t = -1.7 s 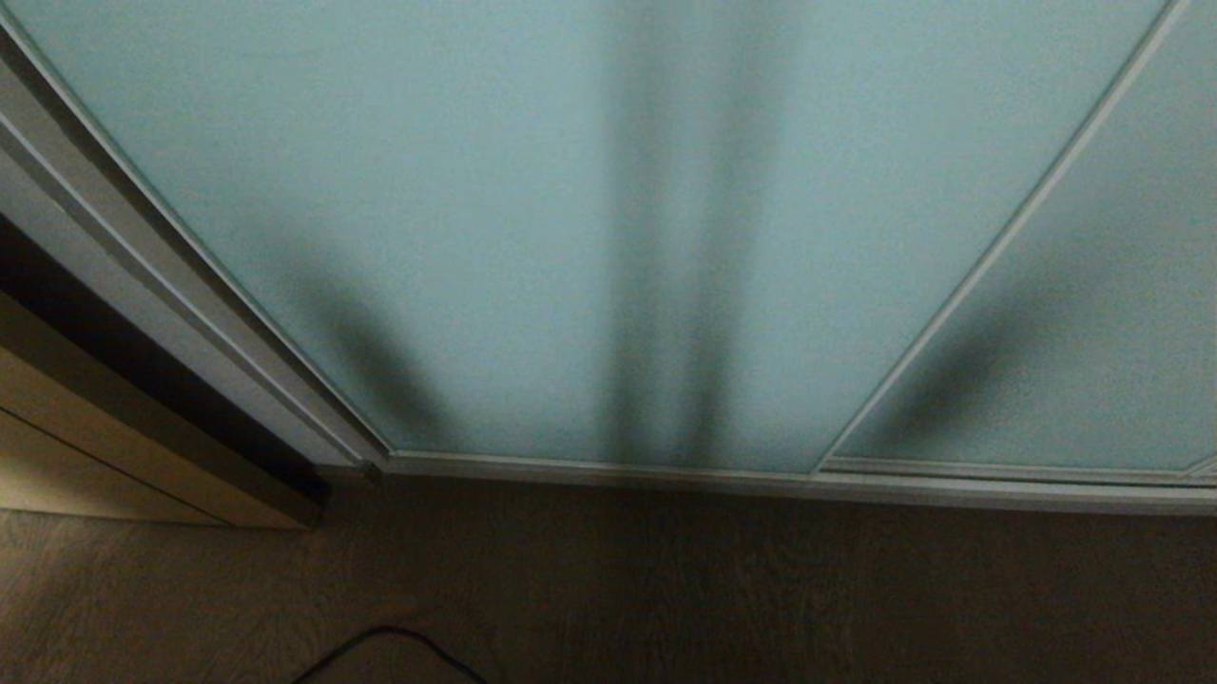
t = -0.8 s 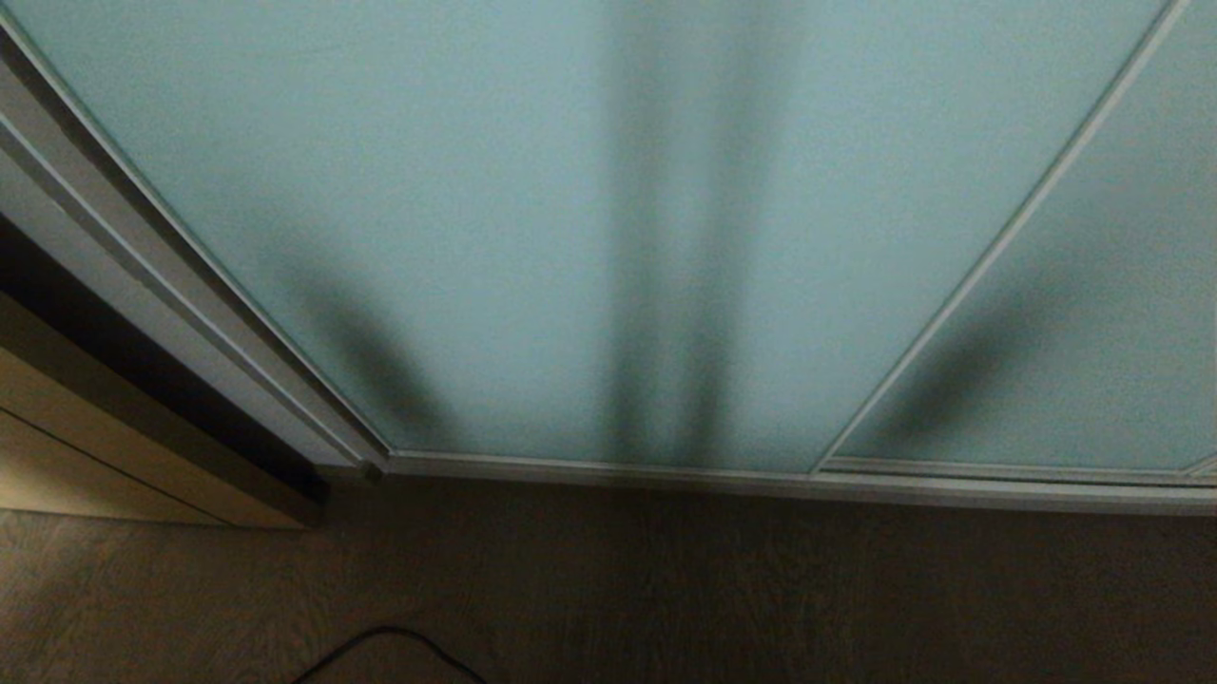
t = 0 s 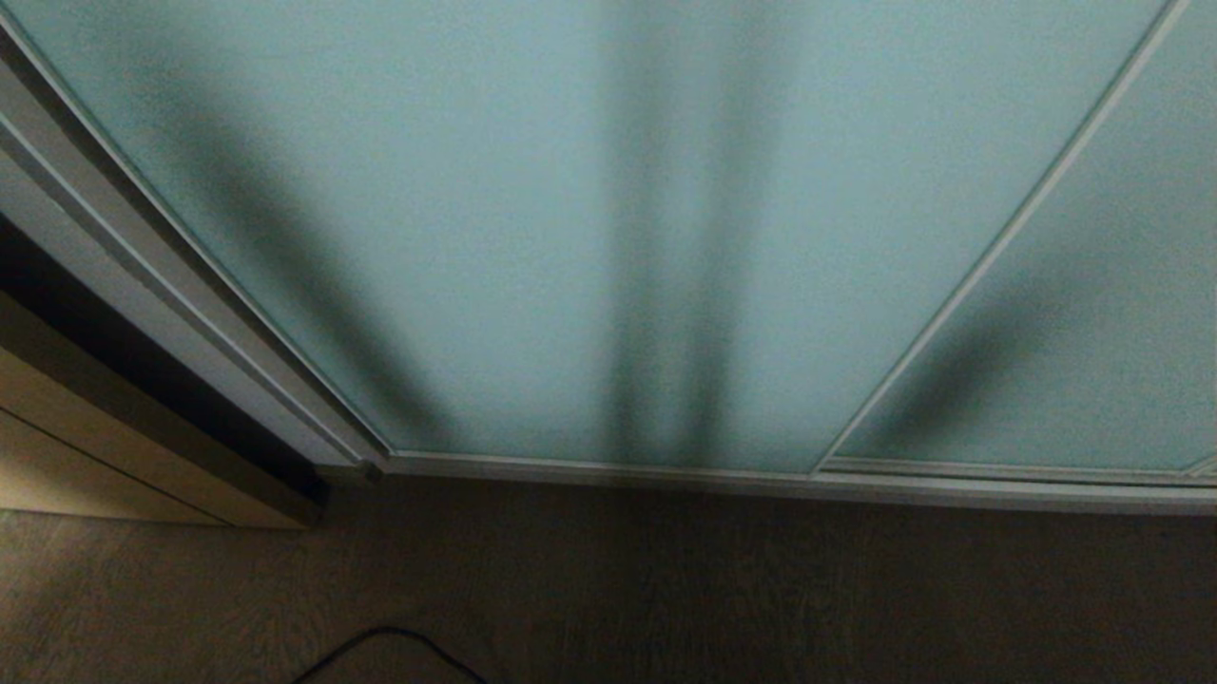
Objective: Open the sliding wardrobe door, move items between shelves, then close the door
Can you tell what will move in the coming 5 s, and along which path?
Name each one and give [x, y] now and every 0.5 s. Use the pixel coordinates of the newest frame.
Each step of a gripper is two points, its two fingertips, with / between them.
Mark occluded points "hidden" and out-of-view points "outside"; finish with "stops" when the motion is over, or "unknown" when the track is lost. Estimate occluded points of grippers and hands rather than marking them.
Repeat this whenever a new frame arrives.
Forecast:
frosted glass sliding door: [597, 201] [597, 201] [597, 201] [597, 201] [597, 201] [597, 201] [597, 201] [597, 201] [605, 201] [626, 201] [654, 203]

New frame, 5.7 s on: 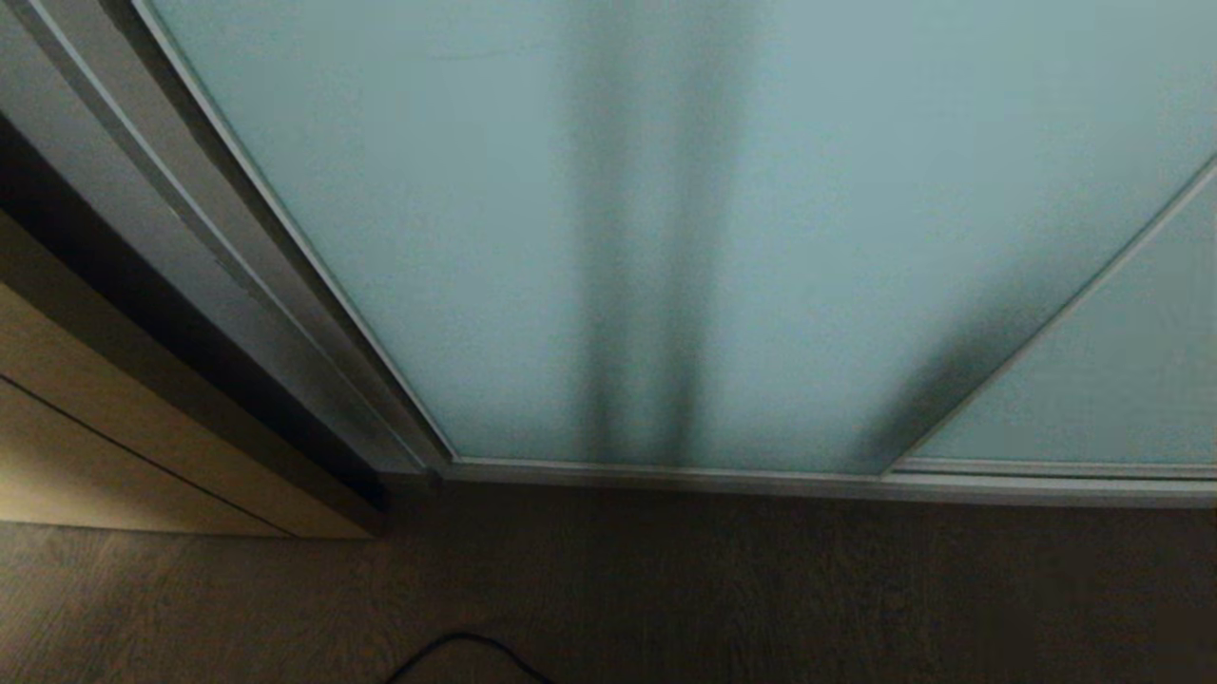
robot's left gripper: outside outside outside outside outside outside outside outside [16, 11]/[18, 10] [51, 17]/[53, 16] [99, 29]/[101, 28]

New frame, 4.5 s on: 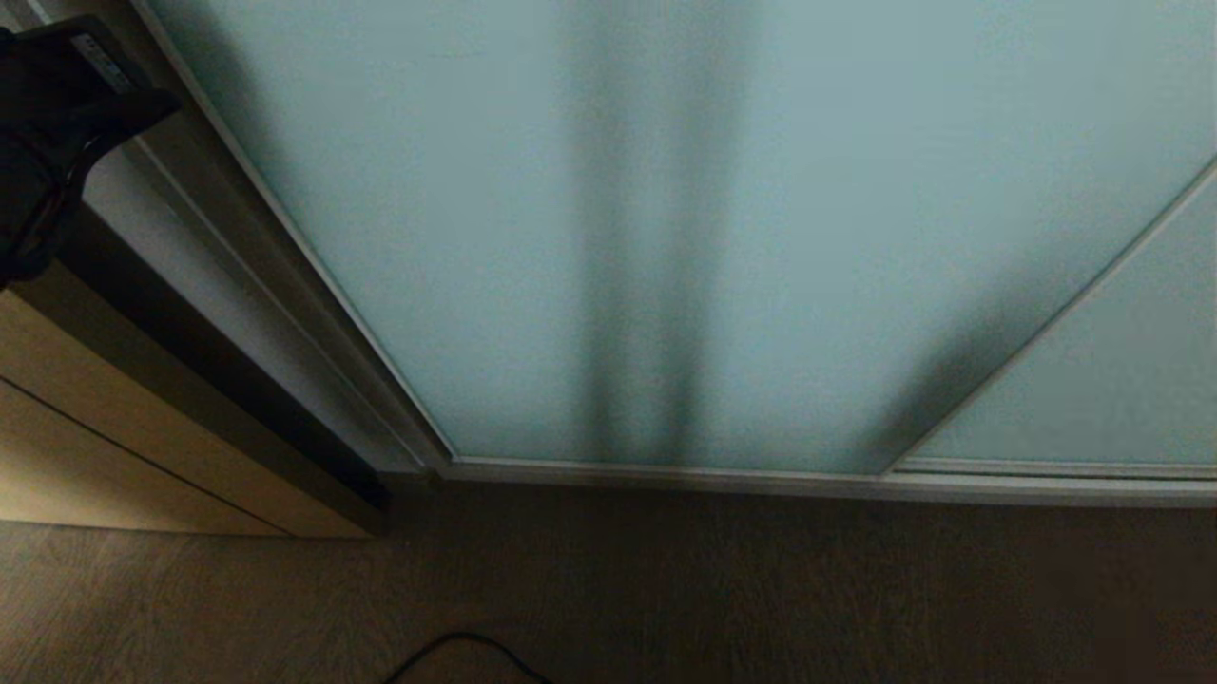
frosted glass sliding door: [700, 207] [700, 207] [700, 207] [700, 207] [700, 207] [700, 207] [700, 207] [700, 207] [705, 207] [727, 210] [767, 214]
robot's left gripper: [52, 16]/[54, 15] [103, 30]/[106, 29] [114, 10]/[116, 9] outside outside [44, 25]/[46, 24] outside outside [117, 6]/[119, 6] [168, 20]/[171, 20] [214, 14]/[216, 13]

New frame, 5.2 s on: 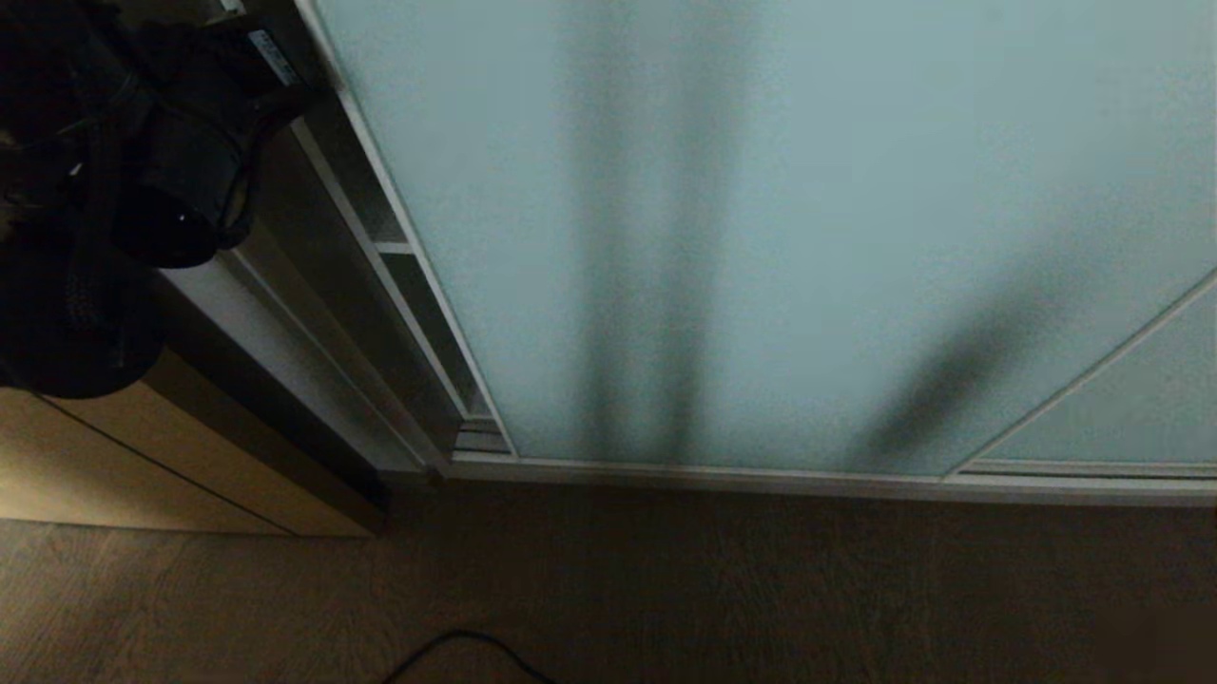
frosted glass sliding door: [785, 217] [825, 220] [859, 225] [882, 228] [890, 229] [896, 230] [901, 231] [917, 234] [951, 240] [983, 249] [1010, 262]
robot's left gripper: [209, 2]/[211, 2] [297, 23]/[299, 22] [425, 39]/[427, 39] [443, 33]/[445, 32] [436, 7]/[437, 6] outside outside [507, 6]/[508, 5] [575, 28]/[576, 27] [592, 23]/[594, 23] [406, 50]/[408, 49]

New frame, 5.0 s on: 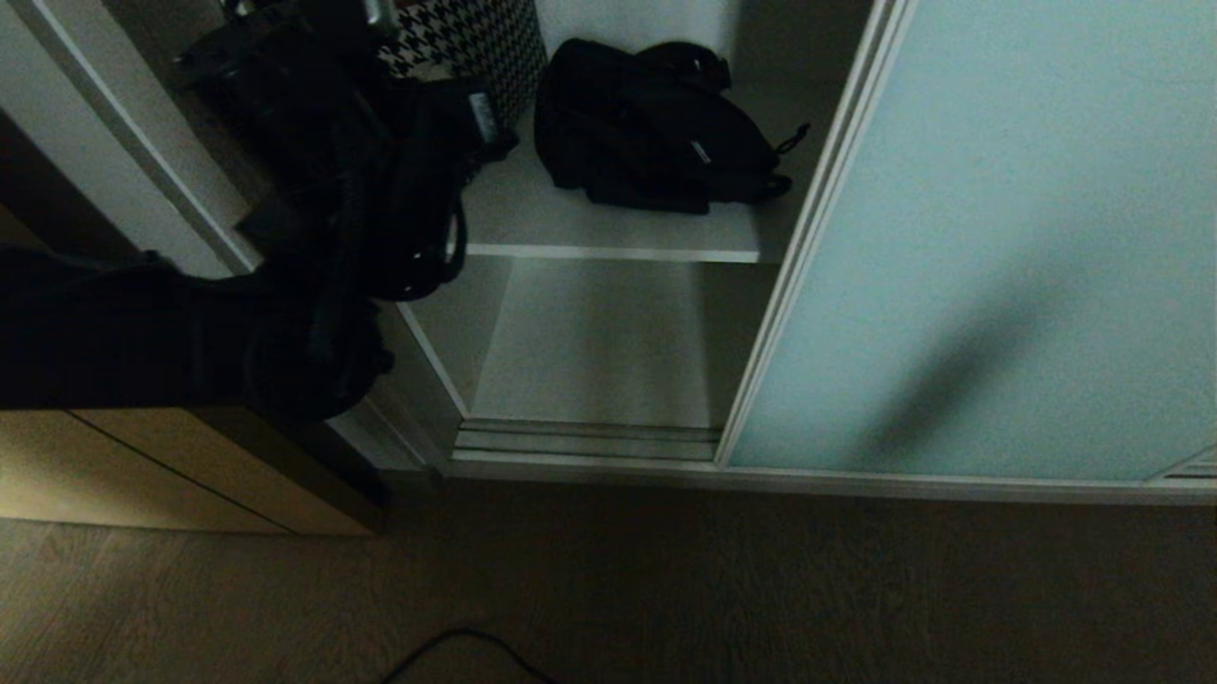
frosted glass sliding door: [1010, 262] [1029, 275] [1043, 283] [1055, 291] [1065, 299] [1071, 304] [1074, 308] [1075, 309] [1082, 339] [1088, 367] [1088, 367]
black fabric bag: [654, 129] [654, 129] [654, 129] [654, 129] [654, 129] [654, 129] [654, 129] [654, 131] [656, 148] [658, 161] [658, 161]
robot's left gripper: [406, 50]/[408, 49] [71, 256]/[74, 256] outside outside outside outside outside outside outside outside outside

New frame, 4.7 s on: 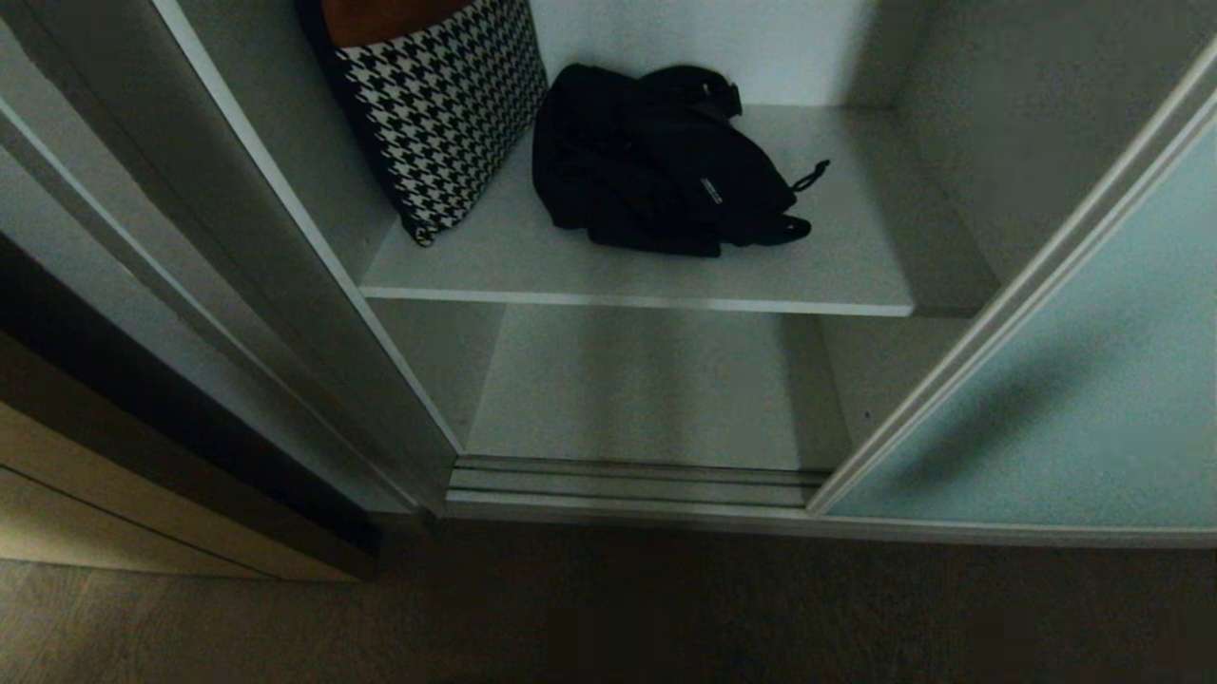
robot's left gripper: outside outside outside [389, 254]/[390, 254] [440, 240]/[476, 215] [498, 243]/[553, 202] [522, 219]/[580, 175] [539, 210]/[601, 179] [545, 206]/[607, 181] [553, 199]/[593, 184] [568, 191]/[572, 190]

